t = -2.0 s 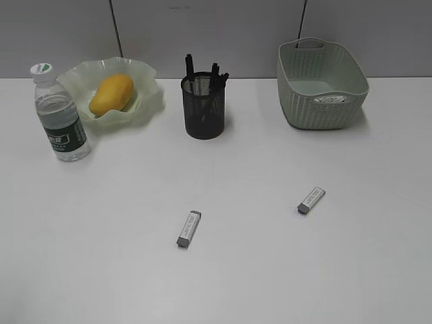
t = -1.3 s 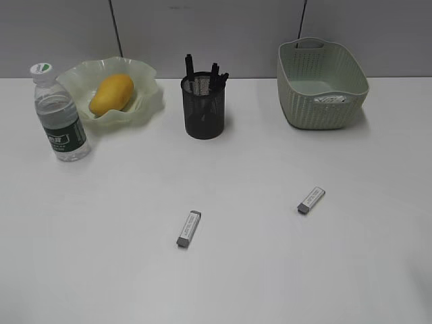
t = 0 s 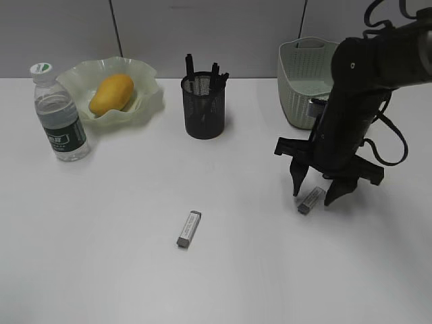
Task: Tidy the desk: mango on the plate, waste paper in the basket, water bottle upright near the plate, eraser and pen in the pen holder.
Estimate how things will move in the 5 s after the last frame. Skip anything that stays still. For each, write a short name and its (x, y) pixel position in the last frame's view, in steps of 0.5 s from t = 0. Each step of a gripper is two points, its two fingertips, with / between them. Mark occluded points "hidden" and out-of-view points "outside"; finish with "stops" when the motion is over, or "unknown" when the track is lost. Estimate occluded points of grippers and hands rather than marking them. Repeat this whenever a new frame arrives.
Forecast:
grey and white eraser: (311, 200) (311, 200) (313, 202) (287, 158) (243, 89) (206, 32) hidden hidden hidden hidden hidden
robot's right gripper: (296, 191)/(324, 200) (301, 192)/(325, 200) (306, 198)/(319, 202) (287, 173)/(297, 175) (210, 19)/(220, 21) (200, 35)/(209, 36) (192, 65)/(213, 66) (201, 66)/(227, 63) (258, 96)/(281, 85) (321, 65)/(349, 56) (426, 66)/outside

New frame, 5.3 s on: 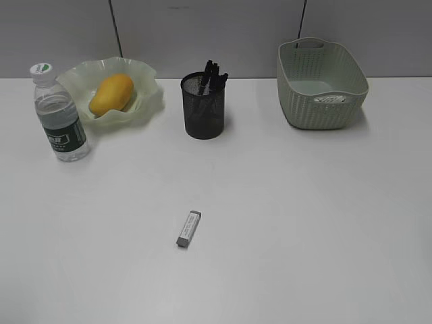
grey and white eraser: (189, 229) (189, 229) (189, 229) (189, 229) (189, 229) (189, 229) (189, 229) (189, 229) (189, 229) (188, 228) (187, 203)
robot's left gripper: outside outside outside outside outside/(25, 153) (99, 167)/(135, 173) (159, 205)/(194, 217) (175, 213)/(208, 223) (177, 215)/(203, 223) (179, 221)/(194, 226) (186, 205)/(195, 208)

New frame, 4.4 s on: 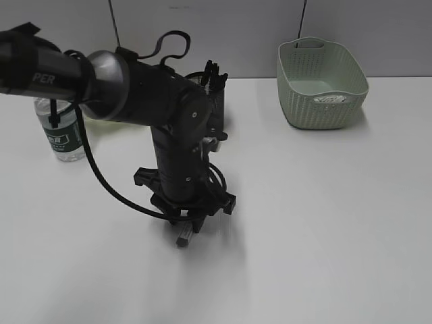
grey and white eraser: (189, 229) (184, 222) (195, 131) (196, 53) hidden hidden hidden hidden hidden hidden hidden
robot's left gripper: (179, 220)/(199, 227) (184, 216)/(193, 219) (194, 110)/(203, 112) (195, 43)/(204, 44) (201, 73)/(210, 74) (187, 71)/(209, 74) (156, 66)/(181, 73) (144, 35)/(174, 41) (25, 85)/(60, 93) outside outside

